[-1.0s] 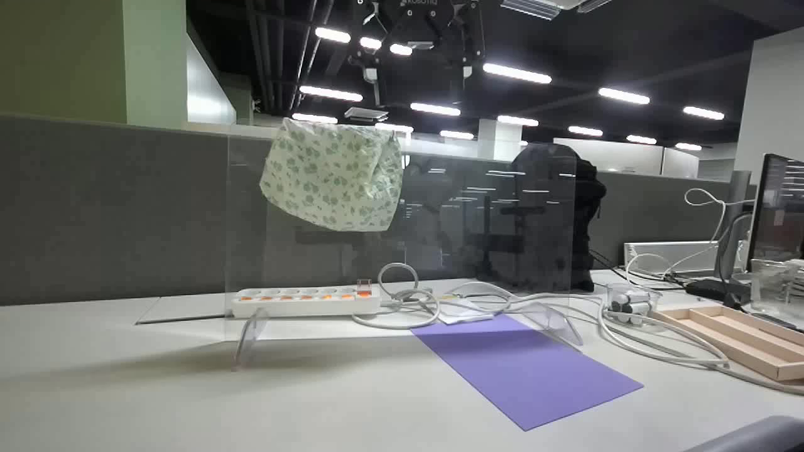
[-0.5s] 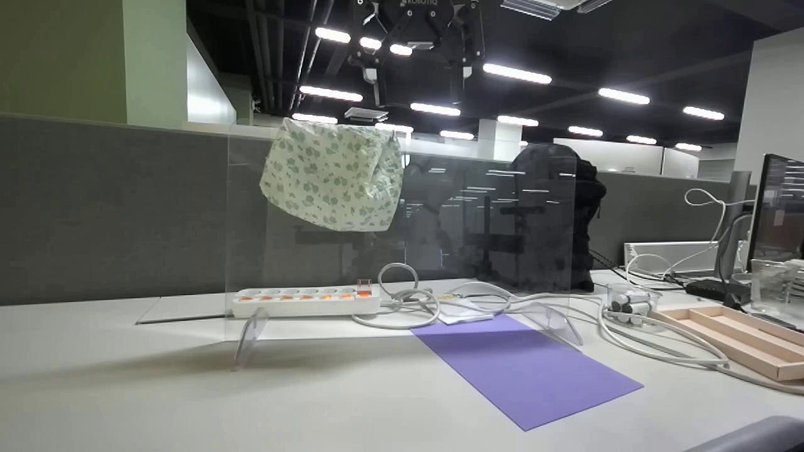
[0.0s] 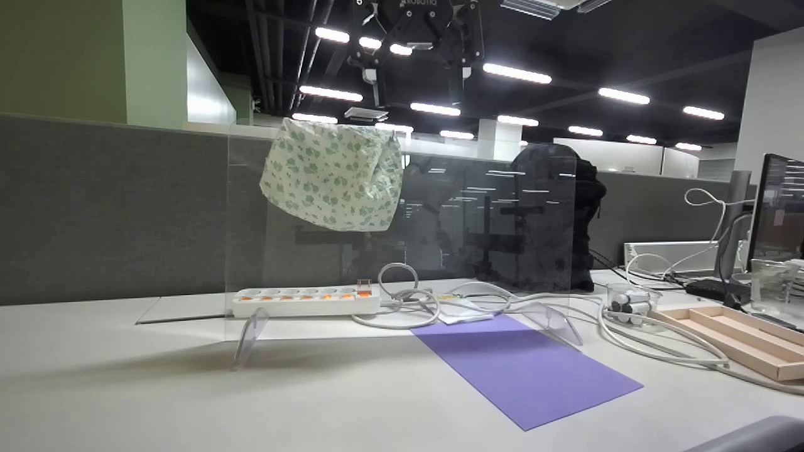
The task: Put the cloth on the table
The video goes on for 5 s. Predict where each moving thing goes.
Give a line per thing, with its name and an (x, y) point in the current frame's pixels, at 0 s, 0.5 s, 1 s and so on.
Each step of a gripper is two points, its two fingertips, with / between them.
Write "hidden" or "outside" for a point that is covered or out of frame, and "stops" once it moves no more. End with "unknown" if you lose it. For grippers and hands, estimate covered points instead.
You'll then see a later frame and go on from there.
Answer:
black two-finger gripper: (378, 104)/(457, 103) (374, 136)/(439, 135) (372, 148)/(430, 147) (369, 148)/(426, 149) (367, 149)/(421, 152) (366, 149)/(421, 152) (367, 150)/(422, 154) (367, 150)/(422, 154) (362, 146)/(415, 150) (348, 156)/(390, 161) (347, 164)/(365, 166)

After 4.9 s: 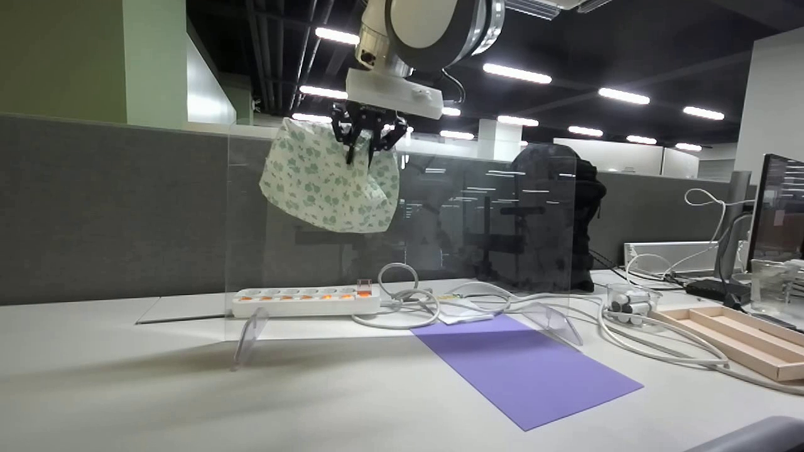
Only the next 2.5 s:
green floral cloth: (330, 177) (326, 182) (362, 218) (382, 258) (388, 321) (388, 372)
black two-finger gripper: (348, 163)/(369, 166) (340, 171)/(344, 172) (378, 190)/(383, 190) (406, 198)/(417, 197) (405, 198)/(438, 195) (394, 195)/(447, 191)

